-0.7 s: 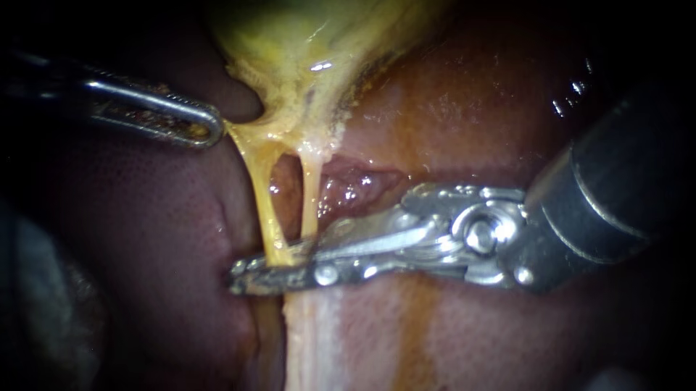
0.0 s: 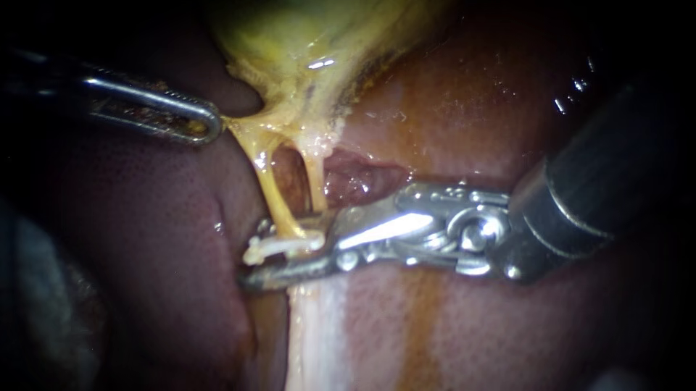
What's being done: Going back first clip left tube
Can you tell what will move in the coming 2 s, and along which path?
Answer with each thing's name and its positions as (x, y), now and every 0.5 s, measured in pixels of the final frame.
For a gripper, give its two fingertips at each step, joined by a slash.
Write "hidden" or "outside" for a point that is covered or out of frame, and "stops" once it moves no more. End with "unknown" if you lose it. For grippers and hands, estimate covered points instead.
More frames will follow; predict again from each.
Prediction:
white surgical clip: (283, 247) (281, 248) (282, 246) (289, 253) (300, 266)
yellow-green gallbladder with tubes: (318, 68) (318, 68) (318, 68) (323, 74) (331, 83)
left gripper: (222, 119)/(217, 131) (222, 120)/(217, 132) (223, 120)/(218, 132) (240, 128)/(236, 140) (269, 142)/(263, 153)
right gripper: (259, 230)/(242, 282) (283, 196)/(269, 260) (376, 186)/(371, 258) (423, 184)/(423, 260) (425, 186)/(425, 262)

